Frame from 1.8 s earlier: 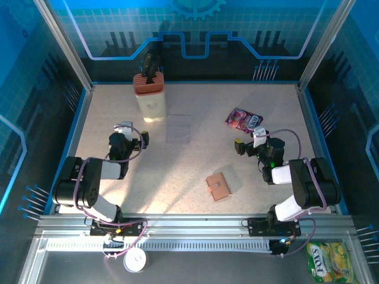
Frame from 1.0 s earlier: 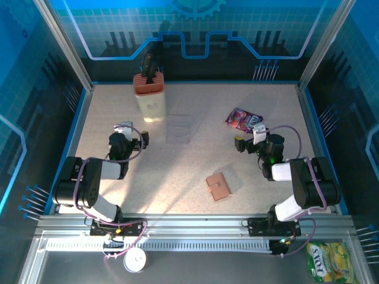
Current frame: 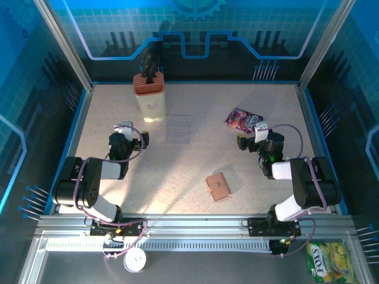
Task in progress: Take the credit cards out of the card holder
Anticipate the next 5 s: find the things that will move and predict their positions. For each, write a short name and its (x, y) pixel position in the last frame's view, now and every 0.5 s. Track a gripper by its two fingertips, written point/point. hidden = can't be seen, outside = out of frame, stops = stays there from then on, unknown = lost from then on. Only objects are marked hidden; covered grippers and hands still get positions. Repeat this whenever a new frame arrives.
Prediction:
clear plastic tray: (178, 129) (178, 129) (178, 129) (178, 129) (178, 129) (178, 129) (178, 129) (182, 131) (191, 128) (201, 126) (207, 125)
robot's left gripper: (125, 132)/(144, 132) (125, 126)/(145, 126) (123, 121)/(143, 117) (121, 125)/(142, 120) (123, 132)/(144, 129) (119, 130)/(140, 127) (121, 131)/(142, 128) stops
robot's right gripper: (241, 135)/(259, 129) (239, 127)/(258, 121) (221, 123)/(239, 119) (199, 125)/(211, 124) (190, 126)/(197, 125) (188, 126)/(192, 126) (188, 127)/(190, 127) (193, 127)/(193, 127) (213, 123)/(213, 123) (217, 122)/(217, 122) (217, 122)/(218, 122)

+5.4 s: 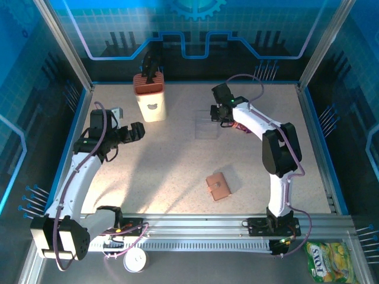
brown leather card holder: (219, 186) (219, 186) (219, 186) (219, 186) (219, 183) (219, 177) (214, 167) (213, 167) (212, 167) (210, 166) (206, 164)
robot's left gripper: (121, 134)/(141, 129) (121, 134)/(141, 129) (120, 134)/(140, 129) (120, 133)/(140, 128) (120, 133)/(140, 129) (118, 134)/(138, 128) (114, 134)/(134, 128) (113, 135)/(133, 128) (115, 136)/(135, 129) stops
robot's right gripper: (216, 117)/(220, 117) (208, 135)/(215, 135) (193, 187)/(205, 183) (191, 207)/(206, 201) (196, 202)/(214, 197) (210, 186)/(231, 185) (204, 165)/(223, 164) (201, 164)/(220, 162) (203, 167)/(223, 167) (203, 167)/(220, 167) (194, 159)/(210, 159)

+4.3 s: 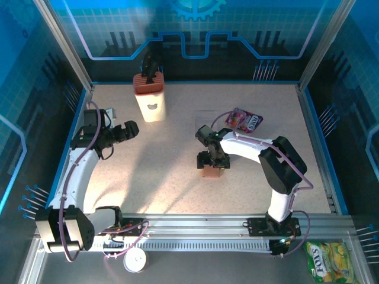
brown leather card holder: (211, 166) (208, 165) (204, 163) (201, 162) stops
robot's left gripper: (116, 136)/(135, 129) (117, 135)/(136, 128) (119, 134)/(137, 126) (143, 144)/(157, 134) (168, 153)/(178, 145) (177, 154)/(182, 148) (179, 155)/(185, 149) (184, 158)/(189, 153) (187, 160)/(192, 155) stops
robot's right gripper: (203, 167)/(221, 167) (197, 162)/(214, 162) (194, 160)/(209, 160) (194, 157)/(208, 156) (199, 159)/(207, 158) (199, 159)/(206, 158) (199, 161)/(206, 160) (202, 161)/(204, 161) (202, 160)/(205, 160) (208, 159)/(212, 159) (211, 162)/(214, 162)

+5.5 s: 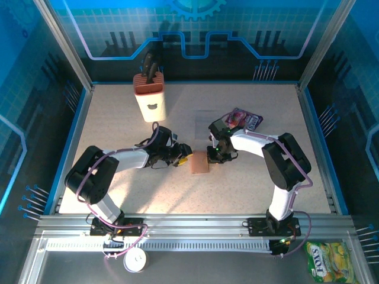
brown leather card holder: (200, 162) (196, 160) (195, 157) (192, 158) (194, 160) (197, 161) (198, 161) (200, 162) stops
teal credit card: hidden hidden hidden (187, 160) (188, 160) (190, 161) (191, 161) (194, 162) stops
robot's left gripper: (187, 159)/(192, 154) (187, 157)/(193, 152) (181, 151)/(187, 148) (178, 150)/(184, 147) (177, 157)/(181, 155) (178, 160)/(179, 160) (181, 162)/(181, 162) stops
robot's right gripper: (210, 163)/(212, 163) (207, 159)/(208, 159) (202, 154)/(203, 154) (196, 154)/(197, 154) (213, 160)/(214, 160) (216, 160)/(217, 160) (217, 160)/(218, 161) (220, 163)/(221, 163) (221, 163)/(224, 164) (224, 163)/(228, 164) (229, 163)/(234, 164)

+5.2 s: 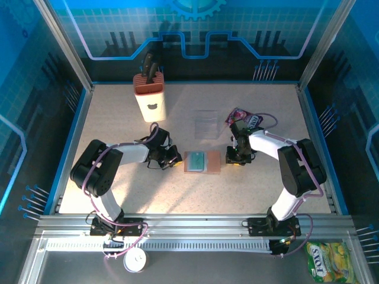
robot's left gripper: (181, 162)/(181, 162) (183, 158)/(183, 158) (185, 158)/(185, 158) (185, 158)/(185, 158) (185, 158)/(185, 158) (185, 158)/(185, 158) (189, 153)/(190, 153) (191, 157)/(191, 157) (188, 159)/(189, 159) stops
robot's right gripper: (230, 163)/(235, 164) (228, 156)/(234, 156) (216, 155)/(224, 154) (215, 164)/(229, 163) (212, 164)/(225, 164) (210, 163)/(223, 163) (208, 157)/(219, 158) (197, 156)/(204, 158) (196, 158)/(202, 159) stops

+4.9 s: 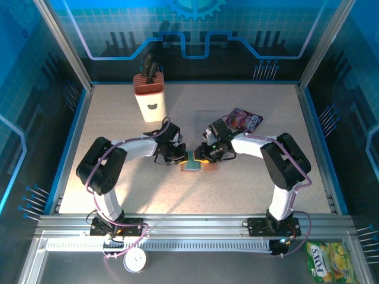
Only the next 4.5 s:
teal credit card: (192, 160) (193, 160) (193, 160) (195, 160) (195, 160) (195, 160) (195, 160) (195, 160) (196, 160) (200, 160)
robot's right gripper: (195, 159)/(200, 161) (194, 159)/(199, 161) (196, 159)/(201, 161) (197, 160)/(202, 161) (198, 158)/(203, 159) (199, 157)/(203, 158) (201, 160)/(206, 162) (198, 158)/(202, 160) (200, 160)/(202, 160) (205, 160)/(206, 161)

